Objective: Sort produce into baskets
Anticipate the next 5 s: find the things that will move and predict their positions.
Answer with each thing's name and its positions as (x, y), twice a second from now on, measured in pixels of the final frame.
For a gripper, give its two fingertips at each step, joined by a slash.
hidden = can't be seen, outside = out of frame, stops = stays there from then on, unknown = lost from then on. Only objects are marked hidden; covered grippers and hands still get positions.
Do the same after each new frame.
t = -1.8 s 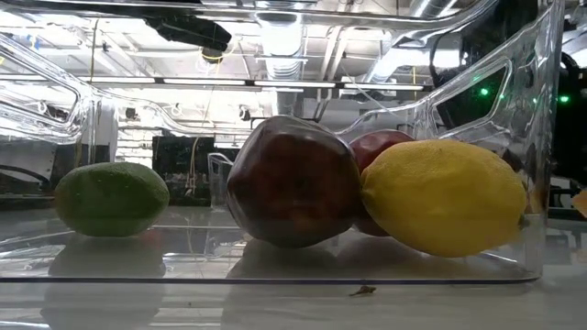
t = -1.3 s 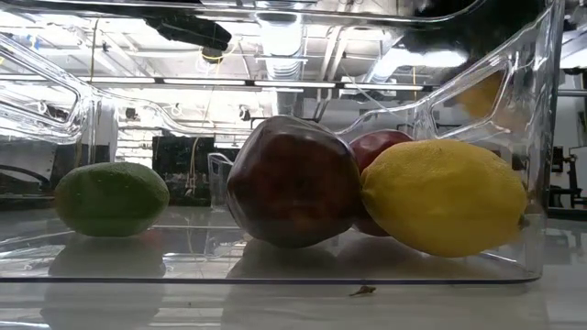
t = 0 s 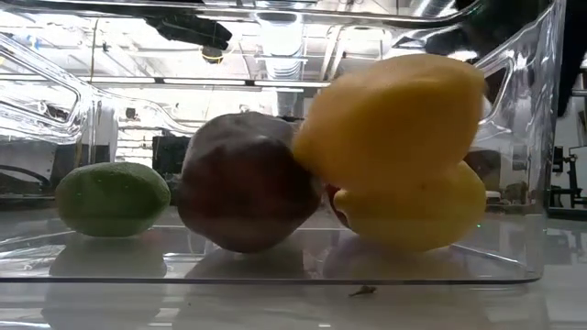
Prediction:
large orange-yellow lemon: (389, 126) (337, 180) stops
dark red apple: (249, 182) (217, 182) stops
robot's left gripper: (226, 47)/(229, 39) (226, 47)/(228, 39) (226, 47)/(228, 39) (226, 47)/(228, 40) (225, 49)/(227, 42) (226, 48)/(228, 40) (227, 46)/(228, 40) (213, 24)/(212, 14) (192, 40)/(190, 24) (176, 60)/(172, 43) (162, 75)/(160, 58)
robot's right gripper: (554, 114)/(506, 124) outside outside outside outside (562, 189)/(532, 178) (346, 131)/(350, 126) (295, 130)/(305, 131) (299, 123)/(309, 126) (342, 91)/(352, 100) (386, 59)/(398, 74)

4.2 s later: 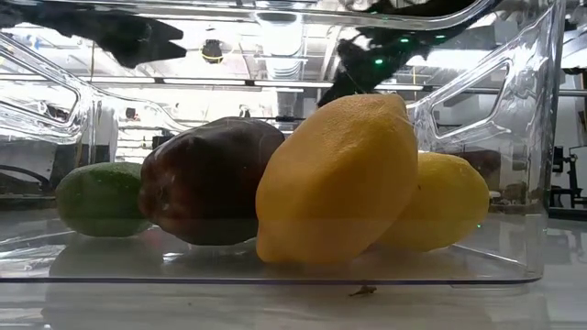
robot's left gripper: (186, 52)/(182, 37) (169, 76)/(167, 61) (157, 81)/(155, 66) (152, 105)/(154, 96) (153, 91)/(140, 74) (144, 75)/(111, 50) (150, 73)/(124, 62) stops
robot's right gripper: (314, 105)/(324, 111) (358, 80)/(368, 92) (401, 70)/(411, 85) (436, 63)/(444, 80) (450, 73)/(453, 92) (453, 71)/(451, 96) (455, 104)/(455, 126) (457, 109)/(456, 130) stops

